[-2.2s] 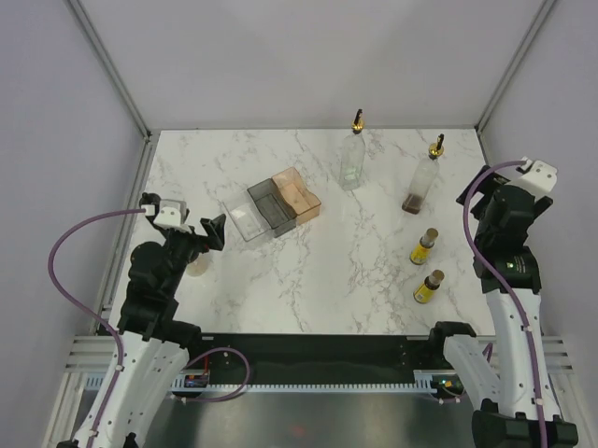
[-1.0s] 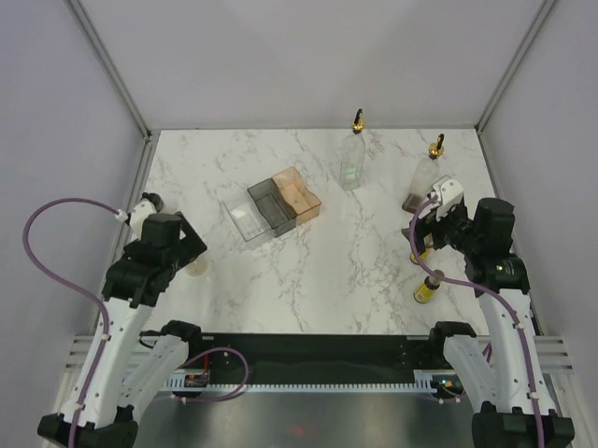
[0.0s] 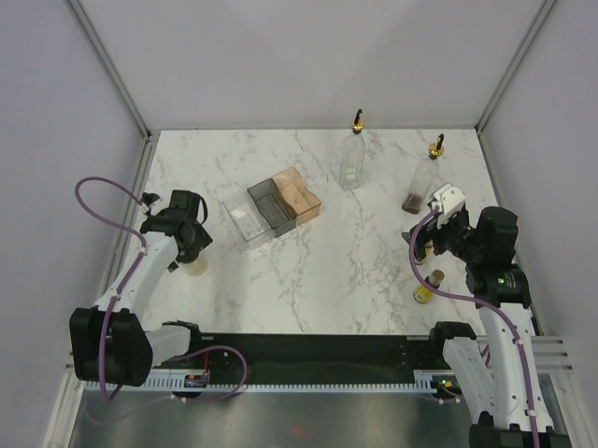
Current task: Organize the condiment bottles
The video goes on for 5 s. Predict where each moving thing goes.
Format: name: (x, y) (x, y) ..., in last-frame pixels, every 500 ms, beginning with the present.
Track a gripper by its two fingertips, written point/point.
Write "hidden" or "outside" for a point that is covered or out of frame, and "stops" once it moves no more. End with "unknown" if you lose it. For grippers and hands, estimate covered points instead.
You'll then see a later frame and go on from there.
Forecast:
black-capped spice shaker: (191, 257) (193, 246) (209, 218) (232, 197) (238, 201) (241, 205) stops
robot's left gripper: (176, 265)/(200, 247) (176, 255)/(196, 243) (195, 213)/(217, 205) (218, 198)/(238, 194) (223, 199)/(243, 196) (226, 199)/(246, 198) (212, 187)/(242, 185) (164, 219)/(192, 200) (146, 233)/(168, 212) (143, 220)/(166, 201) (146, 215)/(163, 202)

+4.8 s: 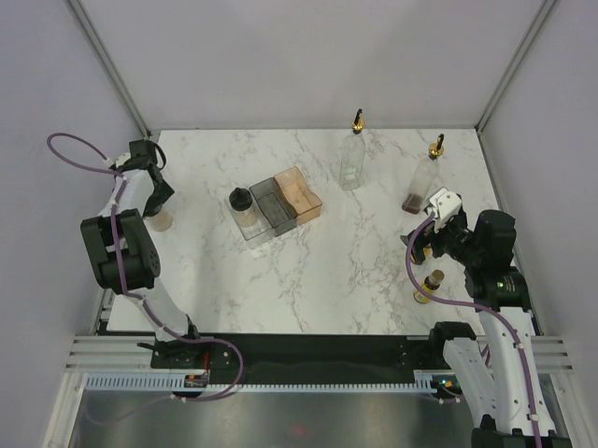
black-capped spice shaker: (156, 213) (179, 223) (215, 229) (236, 224) (247, 220) (245, 220) (245, 222) (245, 221) (246, 223) (248, 224) (250, 226)
robot's left gripper: (142, 218)/(161, 202) (162, 224)/(179, 209) (202, 233)/(221, 222) (224, 226)/(244, 220) (231, 218)/(251, 212) (227, 216)/(248, 211) (229, 219)/(250, 216) (228, 218)/(250, 215) (228, 218)/(249, 214) (233, 219)/(254, 217) (229, 210)/(259, 208)

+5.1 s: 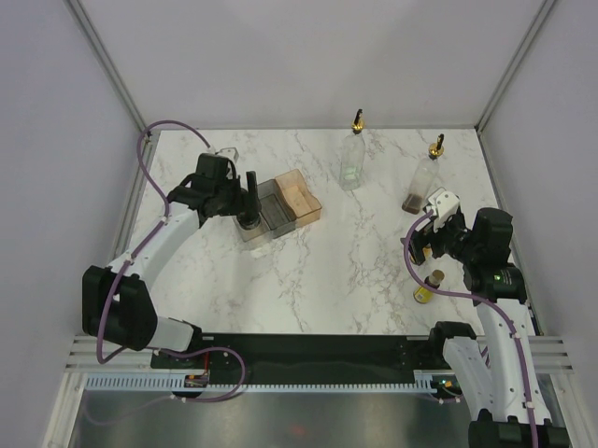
small yellow-label bottle: (423, 247) (423, 247) (423, 247) (423, 247) (404, 240) (345, 209) (277, 176) (271, 181) (269, 193) stops
robot's left gripper: (230, 208)/(259, 206) (224, 201)/(255, 200) (195, 224)/(229, 224) (188, 223)/(223, 223) (188, 223)/(222, 222) (184, 222)/(219, 221) stops
robot's right gripper: (402, 239)/(428, 216) (402, 238)/(428, 217) (420, 228)/(450, 213) (421, 236)/(440, 228) (410, 238)/(417, 233) (346, 198)/(351, 190) (274, 167)/(278, 158) (268, 174)/(272, 166) (265, 185)/(269, 177) (259, 186)/(271, 165) (301, 186)/(313, 153)

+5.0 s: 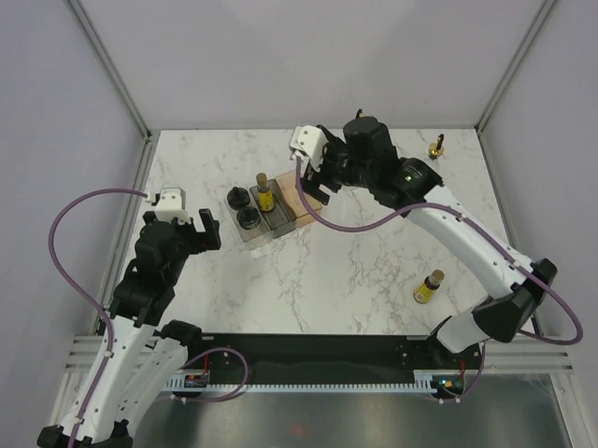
small yellow-label bottle: (428, 287) (428, 287) (428, 287) (428, 287) (428, 287) (405, 269) (339, 211) (282, 196) (282, 206) (282, 211) (282, 212)
robot's right gripper: (301, 186)/(313, 153) (390, 246)/(406, 219) (416, 284)/(431, 257) (425, 295)/(438, 268) (428, 294)/(437, 275) (413, 275)/(419, 263) (342, 210)/(347, 198) (286, 199)/(289, 187) (286, 208)/(288, 196) (286, 211)/(287, 199) (284, 213)/(286, 196)

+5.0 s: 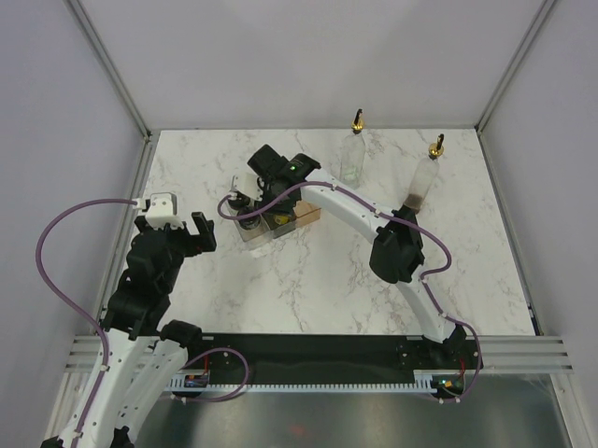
clear glass bottle with gold spout: (352, 157) (352, 157) (352, 157) (352, 157) (352, 157) (352, 157) (352, 157) (350, 155) (331, 144) (308, 150) (297, 159)
robot's right gripper: (285, 213)/(286, 196) (281, 212)/(284, 192) (276, 203)/(282, 178) (310, 180)/(326, 159) (344, 162)/(371, 155) (344, 134)/(371, 132) (345, 129)/(362, 128) (342, 130)/(354, 126) (322, 119)/(334, 113) (297, 118)/(308, 112) (288, 135)/(299, 130)

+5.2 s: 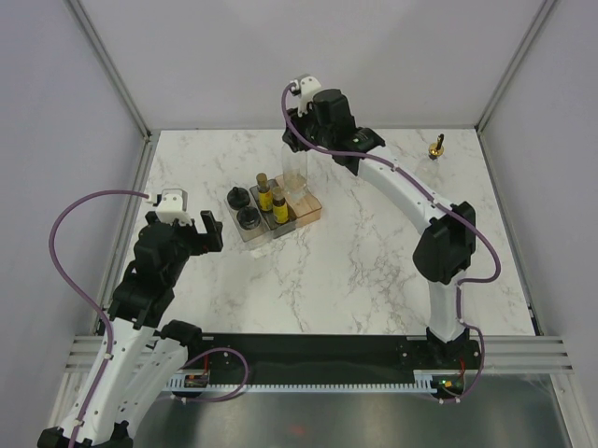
gold-spout glass bottle with dark sauce: (422, 180) (422, 180) (422, 180) (422, 180) (422, 180) (422, 180) (421, 181) (399, 185) (352, 186) (314, 179) (303, 175)
robot's right gripper: (285, 137)/(296, 131) (283, 140)/(293, 135) (275, 140)/(298, 126) (310, 157)/(331, 125) (406, 186)/(434, 170) (424, 172)/(451, 164) (420, 161)/(436, 154) (416, 161)/(426, 155) (346, 172)/(354, 163) (300, 159)/(306, 148) (292, 162)/(297, 151)

